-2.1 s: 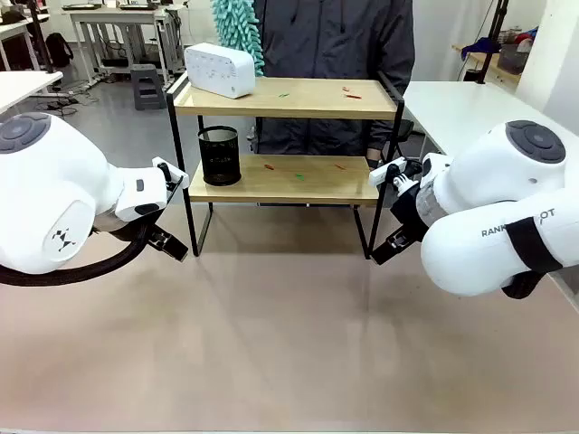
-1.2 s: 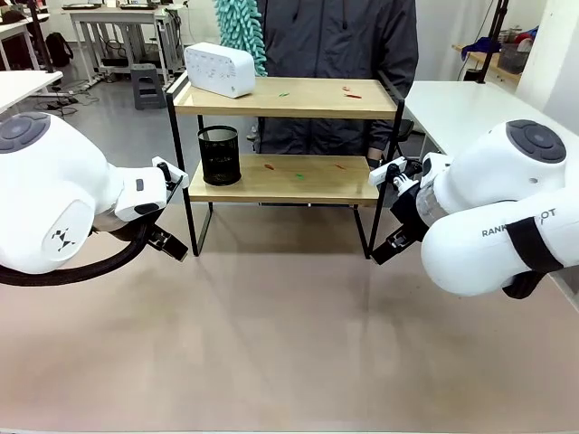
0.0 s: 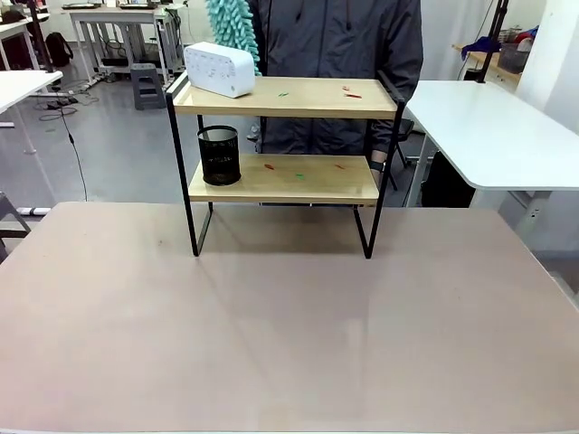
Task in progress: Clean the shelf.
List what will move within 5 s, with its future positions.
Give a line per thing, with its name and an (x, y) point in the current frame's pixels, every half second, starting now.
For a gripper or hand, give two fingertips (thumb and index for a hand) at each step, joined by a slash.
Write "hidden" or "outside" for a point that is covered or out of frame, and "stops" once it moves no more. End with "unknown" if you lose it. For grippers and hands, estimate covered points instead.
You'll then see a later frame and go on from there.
turquoise microfiber duster: (233, 31) (166, 48) (133, 77) (134, 95) (129, 94) (131, 94) (133, 98) (136, 97) (137, 97) (137, 96) (96, 97)
hand on the left: outside (188, 54)/(176, 55) (186, 58)/(172, 60) (183, 65)/(165, 69) (183, 65)/(164, 68) (184, 66)/(166, 69) (185, 68)/(167, 71) (185, 68)/(168, 71) (185, 68)/(168, 71) (185, 68)/(168, 71) (210, 110)/(196, 114)
robot's left gripper: outside outside outside outside outside/(14, 86) (68, 63)/(74, 111) (109, 83)/(111, 131) (129, 93)/(130, 127) (129, 99)/(130, 103) (129, 99)/(130, 105) (100, 97)/(102, 104)

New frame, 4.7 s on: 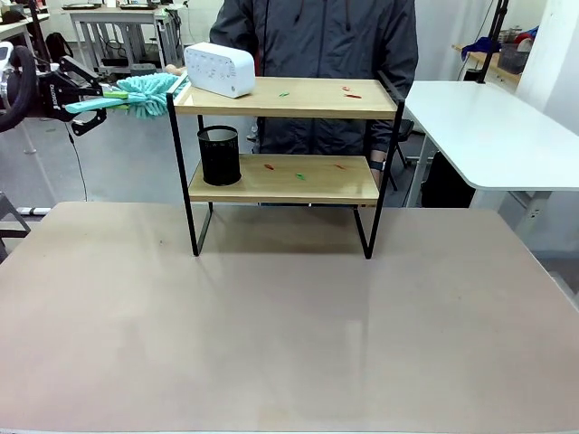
turquoise microfiber duster: (136, 96) (69, 98) (36, 195) (36, 195) (36, 195) (36, 194) (43, 220) (49, 246) (66, 259) (111, 229) (111, 224)
black mesh pen holder: (220, 156) (220, 156) (220, 156) (228, 144) (236, 133) (244, 121) (255, 91) (265, 60) (274, 36) (286, 34) (314, 27)
hand on the left: (184, 71)/(164, 71) (228, 136)/(217, 143) (230, 136)/(209, 138) (233, 128)/(217, 132) (237, 121)/(225, 126) (241, 114)/(233, 120) (249, 80)/(247, 90) (257, 46)/(262, 59) (265, 19)/(275, 35) (278, 20)/(287, 35) (312, 13)/(321, 29)
hand on the right: (368, 189)/(370, 204) (361, 178)/(365, 194) (348, 172)/(353, 187) (348, 169)/(353, 185) (348, 167)/(352, 183) (347, 165)/(352, 181) (348, 167)/(353, 183) (349, 169)/(354, 185) (352, 172)/(356, 187) (359, 178)/(363, 194) (367, 186)/(370, 201)
robot's left gripper: (129, 99)/(130, 105) (31, 114)/(33, 121) outside outside outside outside outside outside outside (32, 269)/(31, 266) (55, 250)/(53, 248)

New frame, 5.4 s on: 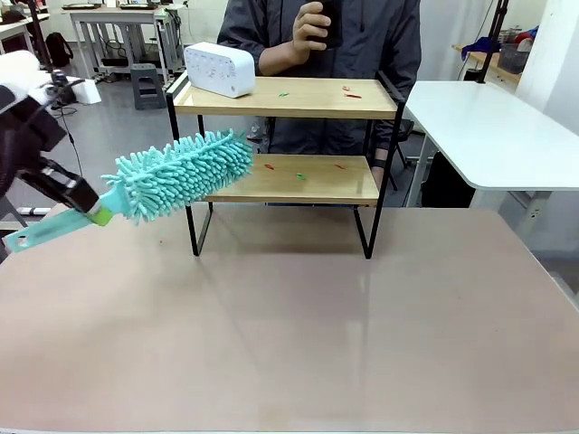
turquoise microfiber duster: (138, 191) (167, 179) (209, 176) (251, 174) (285, 174) (299, 182) (245, 189) (179, 204) (113, 222) (39, 150) (16, 120)
black mesh pen holder: (324, 22) (322, 23) (322, 24) (322, 26) (323, 28) (324, 29) (322, 30) (322, 30) (321, 30) hidden (236, 146)
small pinkish-red scrap: (270, 166) (270, 166) (283, 166) (307, 168) (342, 171) (367, 184) (365, 249) (364, 264) stops
small green scrap: (299, 175) (299, 175) (299, 175) (299, 175) hidden hidden (328, 273) stops
small orange scrap: (340, 166) (340, 166) (340, 166) (343, 167) (351, 170) hidden (394, 241) stops
hand on the left: (322, 5)/(330, 21) (319, 8)/(327, 23) (320, 12)/(328, 26) (321, 15)/(329, 30) (322, 18)/(330, 31) (323, 19)/(331, 32) (322, 20)/(330, 35) (320, 21)/(329, 35) (320, 21)/(328, 35) outside (257, 133)/(215, 149)
robot's left gripper: (108, 222)/(103, 220) (145, 209)/(140, 208) (188, 205)/(183, 204) (239, 201)/(234, 200) (269, 203)/(264, 201) (270, 206)/(265, 203) (212, 215)/(209, 211) (168, 222)/(164, 218) (47, 257)/(49, 253) outside outside

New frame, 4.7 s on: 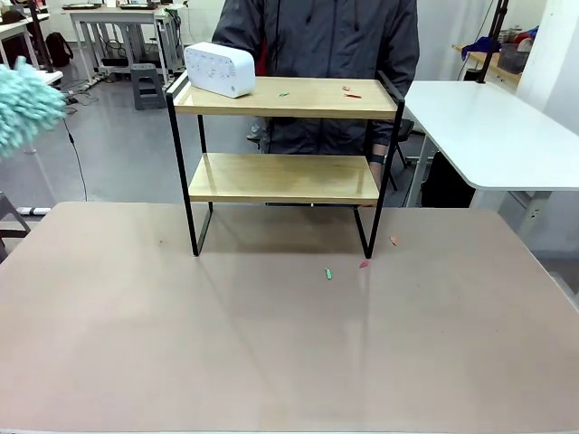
turquoise microfiber duster: (14, 113) (18, 125) (18, 124) (18, 124) (20, 118) (63, 36) (109, 40) (154, 45) (198, 52) (241, 70) (280, 71)
white rounded box: (220, 70) (220, 70) (220, 70) (227, 59) (282, 15) (264, 11) (268, 10) (272, 10) (282, 9) (311, 8) (320, 6)
hand on the left: outside (257, 133)/(215, 149) (239, 78)/(204, 99) (230, 35)/(208, 60) (262, 18)/(289, 21) (251, 5)/(275, 2) (254, 4)/(280, 1) (258, 4)/(285, 1) (268, 3)/(295, 1) (296, 0)/(325, 0) (306, 0)/(335, 0)
hand on the right: (368, 186)/(368, 205) (368, 186)/(368, 205) (367, 187)/(368, 204) (365, 185)/(366, 202) (353, 171)/(357, 186) (347, 169)/(352, 184) (348, 170)/(353, 185) (349, 170)/(354, 186) (353, 173)/(357, 189) (365, 184)/(367, 200) (370, 188)/(372, 203)
robot's left gripper: outside outside outside outside outside (14, 56)/(8, 61) (185, 64)/(178, 68) (157, 48)/(149, 52) (199, 70)/(191, 73) (242, 86)/(235, 88) (286, 85)/(279, 87)

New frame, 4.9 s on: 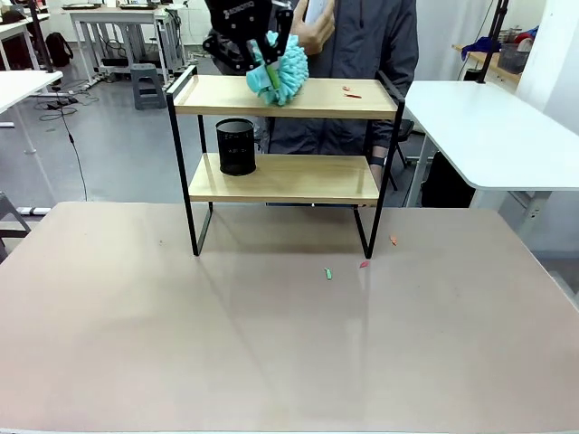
turquoise microfiber duster: (277, 71) (295, 71) (301, 75) (274, 75) (215, 43) (100, 14) (48, 105) (52, 151) (50, 148) (51, 149) (56, 141)
white rounded box: (317, 5) (334, 6) (342, 7) (325, 9) (309, 11) (309, 11) (312, 12) (303, 10) (255, 44) (218, 70) (218, 70)
thin green scrap: hidden hidden (332, 95) hidden (346, 275) stops
small orange scrap: (346, 89) (348, 89) (349, 89) hidden (352, 299) stops
thin red scrap: (353, 96) (353, 96) (353, 96) hidden (395, 292) stops
hand on the left: (302, 0)/(331, 0) (320, 0)/(349, 0) (329, 0)/(357, 0) (313, 0)/(340, 0) (296, 1)/(324, 1) (295, 3)/(324, 3) (299, 3)/(326, 6) (291, 1)/(311, 6) (258, 26)/(248, 38) (232, 46)/(204, 46) (258, 127)/(252, 136)
robot's left gripper: (279, 86)/(272, 88) (305, 87)/(298, 89) (282, 89)/(276, 90) (231, 92)/(228, 92) (194, 63)/(192, 65) (47, 15)/(43, 20) (17, 149)/(11, 153) (46, 184)/(41, 187) (38, 178)/(33, 181) (38, 179)/(33, 182) (49, 166)/(44, 169)

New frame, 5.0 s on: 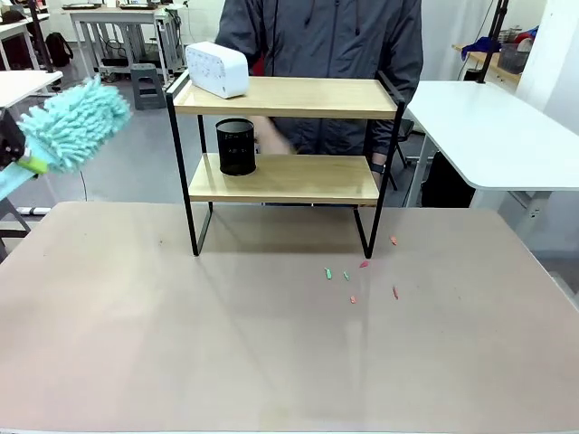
turquoise microfiber duster: (56, 141) (86, 102) (116, 63) (187, 107) (226, 152) (229, 168) (233, 189) (229, 191) (228, 191) (232, 193) (296, 141)
hand on the left: (258, 127)/(252, 136) (262, 154)/(256, 165) (267, 182)/(261, 194) outside outside outside outside outside outside (268, 193)/(261, 204) (270, 194)/(263, 205)
robot's left gripper: (49, 166)/(44, 169) (104, 82)/(100, 84) (109, 93)/(105, 94) (123, 156)/(124, 156) (101, 198)/(107, 198) (112, 216)/(117, 217) (118, 211)/(124, 213) (117, 208)/(123, 210) (119, 207)/(125, 209) (104, 190)/(135, 204) (93, 112)/(102, 131)
robot's right gripper: outside (573, 79)/outside outside (547, 64)/outside (436, 113)/(446, 62) (394, 137)/(401, 89) (371, 214)/(378, 178) (375, 217)/(379, 202) (378, 212)/(378, 209) (379, 213)/(381, 207) (414, 184)/(418, 177)

